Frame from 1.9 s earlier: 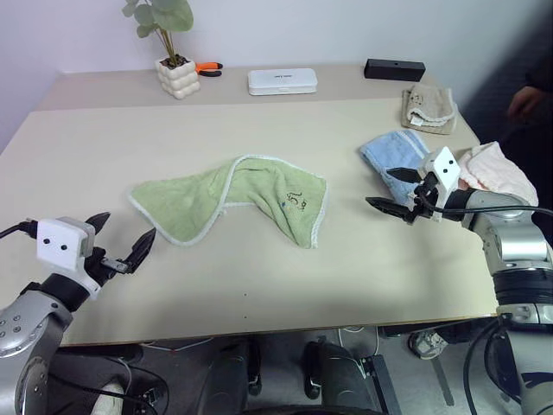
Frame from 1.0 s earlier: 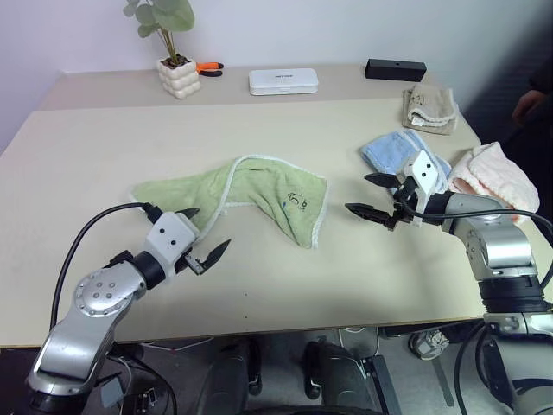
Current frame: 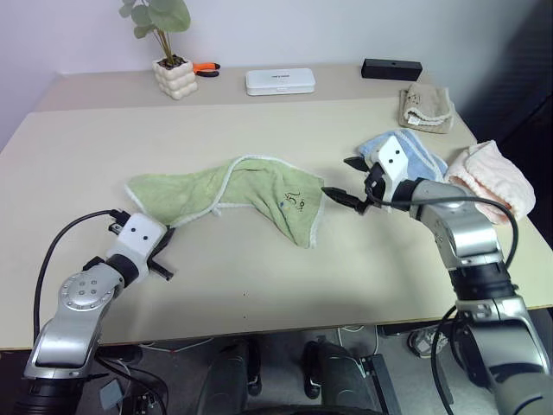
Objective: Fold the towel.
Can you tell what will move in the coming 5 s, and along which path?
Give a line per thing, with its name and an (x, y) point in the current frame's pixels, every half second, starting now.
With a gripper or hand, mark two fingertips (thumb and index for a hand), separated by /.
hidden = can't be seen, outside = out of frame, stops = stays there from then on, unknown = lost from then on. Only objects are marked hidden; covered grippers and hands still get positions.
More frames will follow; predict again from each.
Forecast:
green towel: (237, 194) (237, 193) (239, 193) (198, 119) (222, 193) (230, 204) (234, 205) (241, 203) stops
left gripper: (168, 226)/(174, 227) (145, 225)/(152, 227) (141, 221)/(147, 223) (65, 108)/(72, 110) (91, 210)/(97, 213) (95, 214)/(101, 216) (115, 196)/(120, 198) (103, 191)/(136, 200) (162, 188)/(198, 209) (228, 205)/(255, 236) (242, 217)/(268, 250)
right gripper: (343, 160)/(321, 188) (325, 171)/(302, 191) (317, 173)/(314, 176) (339, 89)/(337, 93) (341, 179)/(338, 185) (338, 170)/(334, 176) (339, 180)/(335, 186) (348, 174)/(339, 186) (370, 184)/(350, 197) (358, 199)/(347, 207) (346, 200)/(346, 206)
human hand on the left: outside (541, 105)/(533, 109) (543, 105)/(534, 109) (530, 107)/(519, 113) (530, 106)/(520, 110) (529, 105)/(519, 109) (526, 104)/(516, 108) (527, 106)/(517, 110) outside (543, 150)/(530, 155) (520, 141)/(508, 144)

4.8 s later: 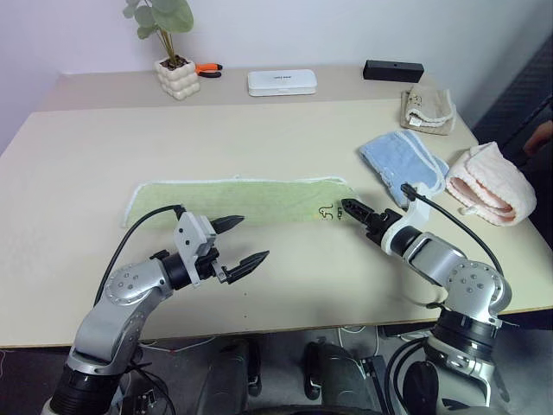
green towel: (244, 201) (249, 201) (249, 201) (257, 200) (272, 199) (269, 204) (253, 207) (253, 207) (253, 207) (244, 206) (233, 206)
left gripper: (245, 217)/(270, 251) (239, 216)/(265, 248) (235, 217)/(262, 247) (233, 217)/(261, 247) (232, 218)/(260, 247) (236, 219)/(263, 248) (236, 220)/(264, 249) (215, 218)/(246, 243) (186, 228)/(220, 241) (169, 220)/(193, 227) (155, 205)/(166, 209)
right gripper: (341, 200)/(342, 207) (352, 200)/(353, 205) (351, 204)/(350, 209) (356, 201)/(355, 207) (372, 193)/(371, 198) (328, 201)/(326, 205) (286, 204)/(276, 218) (288, 191)/(284, 198) (278, 200)/(274, 207) (275, 191)/(267, 211) (274, 176)/(262, 212)
human hand on the left: (537, 150)/(525, 154) (494, 128)/(483, 130) (467, 110)/(458, 109) (462, 104)/(454, 102) (466, 103)/(457, 101) (461, 101)/(453, 99) (463, 100)/(455, 99) (462, 103)/(454, 102) (460, 105)/(452, 103) stops
human hand on the right: outside outside (547, 221)/(543, 236) (543, 224)/(543, 237) (537, 227)/(543, 239) (534, 227)/(541, 237) (535, 230)/(541, 239) (534, 228)/(541, 239) stops

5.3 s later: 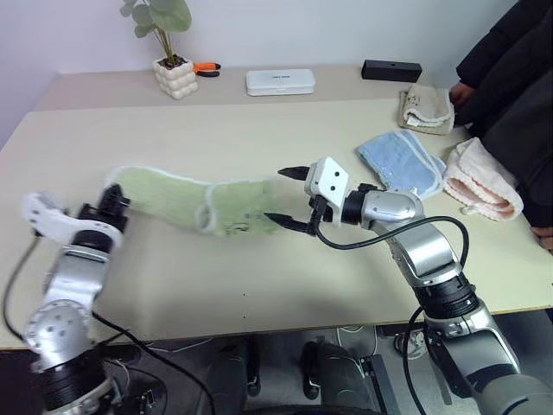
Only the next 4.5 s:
green towel: (195, 202) (213, 206) (210, 210) (211, 212) (212, 211) (214, 208) (215, 205) (107, 202) (22, 246) (17, 254)
pink towel: (484, 181) (484, 181) (484, 181) (484, 181) (484, 181) (484, 182) (484, 183) (488, 189) (500, 200) (495, 194)
left gripper: (114, 184)/(119, 186) (239, 210)/(241, 214) (210, 198)/(236, 207) (198, 204)/(208, 207) (193, 206)/(198, 208) (195, 206)/(199, 208) (197, 206)/(200, 208) (88, 208)/(93, 218) (0, 255)/(7, 281) (98, 210)/(129, 227)
right gripper: (277, 171)/(264, 214) (285, 179)/(270, 216) (289, 182)/(273, 216) (251, 205)/(245, 218) (241, 211)/(237, 221) (251, 203)/(243, 226) (261, 194)/(250, 232) (266, 193)/(254, 233) (266, 193)/(257, 233) (322, 179)/(304, 209)
human hand on the left: (457, 105)/(449, 102) (460, 105)/(452, 103) (456, 105)/(448, 102) (457, 105)/(450, 102) (458, 105)/(451, 103) (460, 106)/(452, 104) (461, 107)/(453, 105) (490, 127)/(481, 127) (538, 158)/(531, 156) (499, 127)/(493, 131)

